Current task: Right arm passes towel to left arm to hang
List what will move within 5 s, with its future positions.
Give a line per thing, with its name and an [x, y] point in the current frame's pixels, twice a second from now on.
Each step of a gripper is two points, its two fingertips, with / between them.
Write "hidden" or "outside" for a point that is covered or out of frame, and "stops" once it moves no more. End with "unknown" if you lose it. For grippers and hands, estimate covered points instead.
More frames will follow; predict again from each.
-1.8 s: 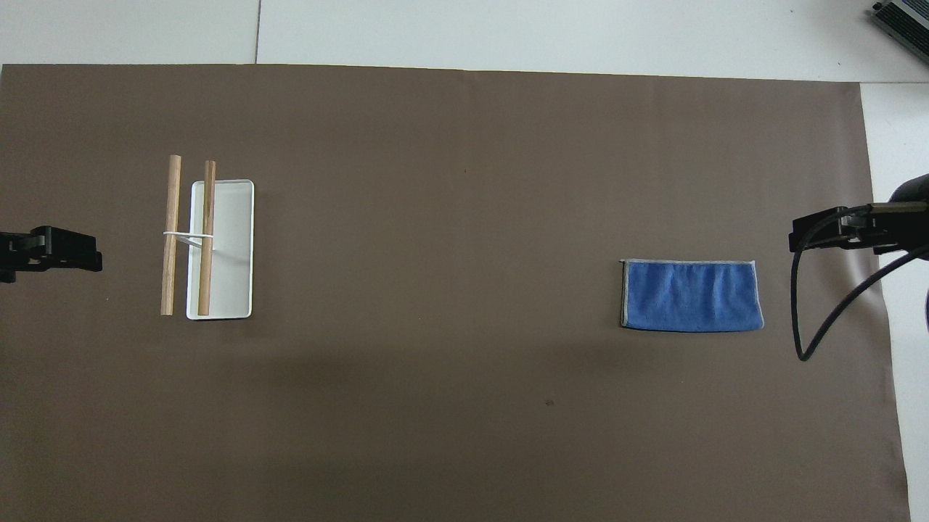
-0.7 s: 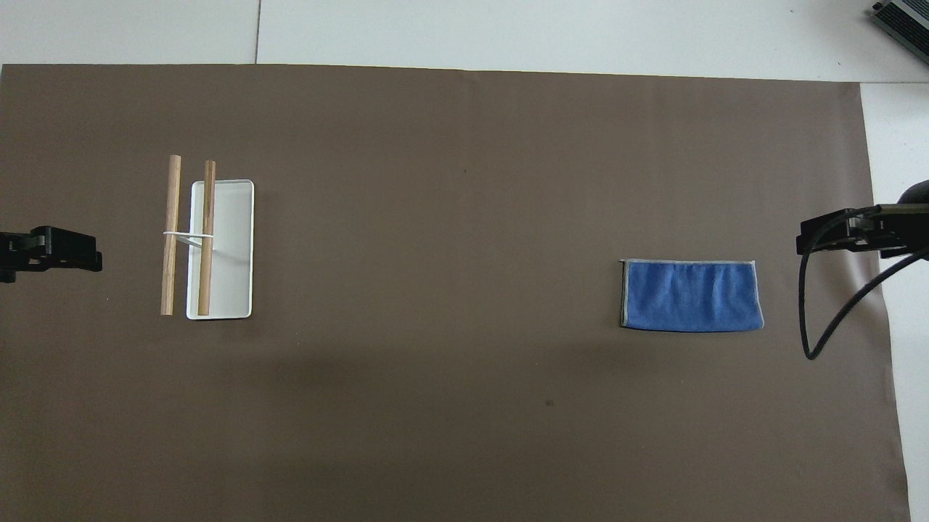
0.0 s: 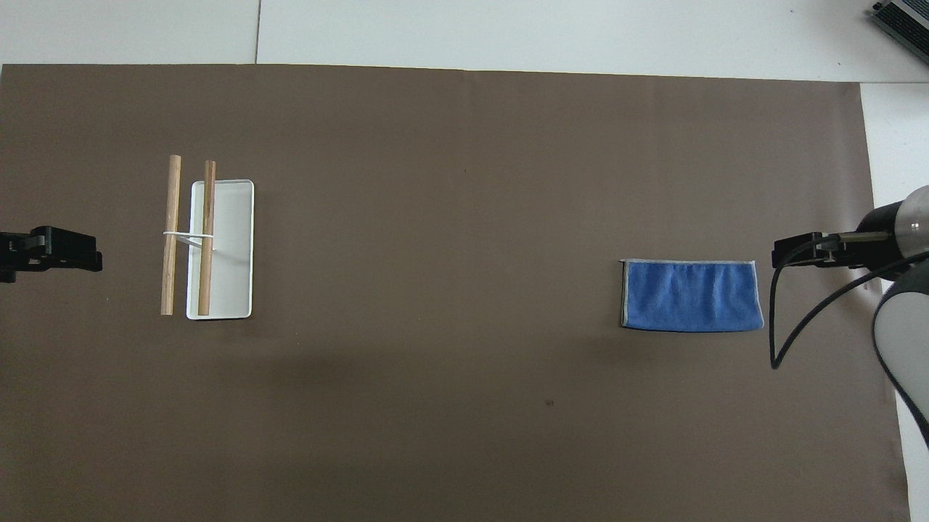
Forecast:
blue towel: [691, 296] [691, 296] [691, 296] [691, 296] [692, 292] [688, 265] [665, 226] [631, 194] [567, 188] [515, 181] [467, 174]
robot's left gripper: [92, 261]/[11, 272] [92, 261]/[11, 272] [92, 261]/[11, 272] [92, 261]/[11, 272] [92, 261]/[11, 272] [92, 261]/[11, 272] [92, 261]/[11, 272] [95, 263]/[14, 274] [155, 273]/[76, 283] [281, 233]/[225, 283] [347, 167]/[332, 244]
robot's right gripper: [847, 260]/[777, 259] [769, 266]/[713, 267] [736, 271]/[686, 274] [732, 288]/[684, 290] [711, 288]/[692, 288] [711, 261]/[709, 260] [705, 214]/[703, 214] [652, 183]/[650, 182] [586, 175]/[585, 172] [523, 161]/[522, 158] [482, 158]/[482, 155]

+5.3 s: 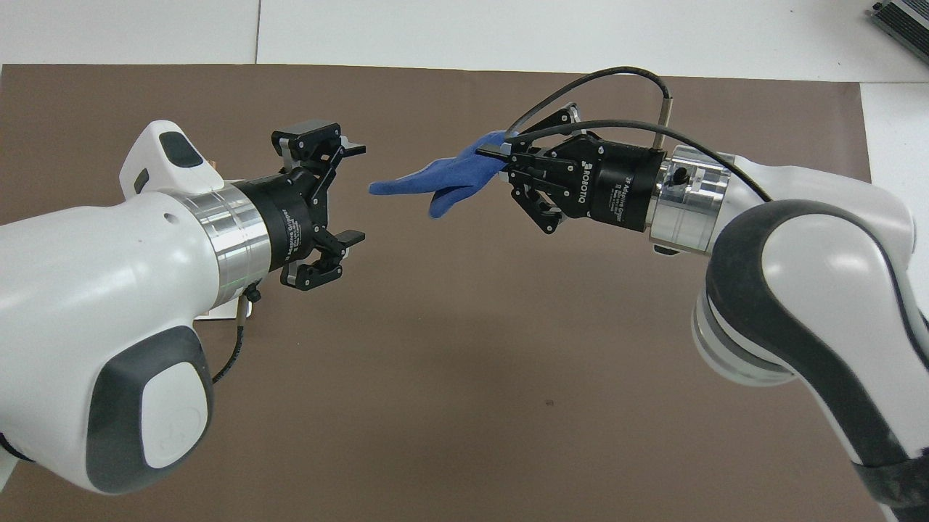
blue towel: [449, 174] [447, 173] [448, 173] [442, 177] [434, 176] [334, 188] [210, 213] [190, 222] [174, 219] [147, 211] [164, 212]
robot's left gripper: [355, 149]/[358, 228] [379, 154]/[382, 231] [387, 167]/[391, 219] [384, 187]/[384, 188] [364, 176]/[364, 177] [272, 161]/[272, 162] [148, 192]/[148, 193] [115, 209]/[115, 211] [94, 199]/[94, 201] [45, 188]/[44, 190] [81, 191]/[81, 192]
robot's right gripper: [480, 153]/[481, 150] [482, 153]/[482, 149] [478, 154]/[478, 151] [465, 156]/[465, 152] [473, 177]/[475, 140] [595, 207]/[559, 163] [697, 220]/[641, 198] [750, 231]/[684, 208] [854, 235]/[780, 213] [872, 245]/[795, 229] [885, 253]/[805, 244]

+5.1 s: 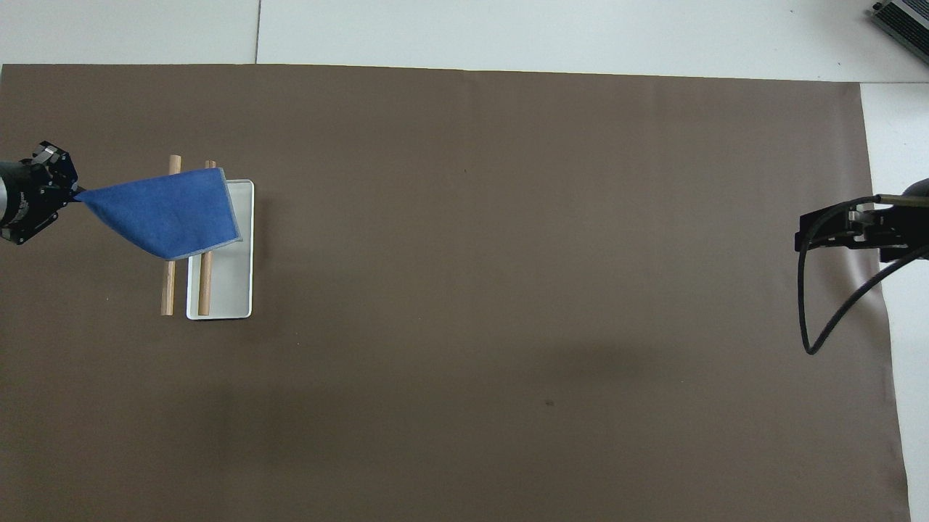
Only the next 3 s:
blue towel: [167, 212] [183, 215] [183, 215] [196, 219] stops
robot's left gripper: [87, 190]/[86, 192] [109, 169]/[109, 171] [99, 144]/[90, 173] [90, 137]/[75, 167] [93, 191]/[63, 210] [82, 238]/[45, 245] [109, 212]/[29, 226]
robot's right gripper: [889, 255]/[808, 247] [881, 251]/[800, 249] [879, 251]/[798, 250] [879, 251]/[798, 250] [879, 251]/[798, 250] [880, 245]/[799, 244] [871, 243]/[793, 241]

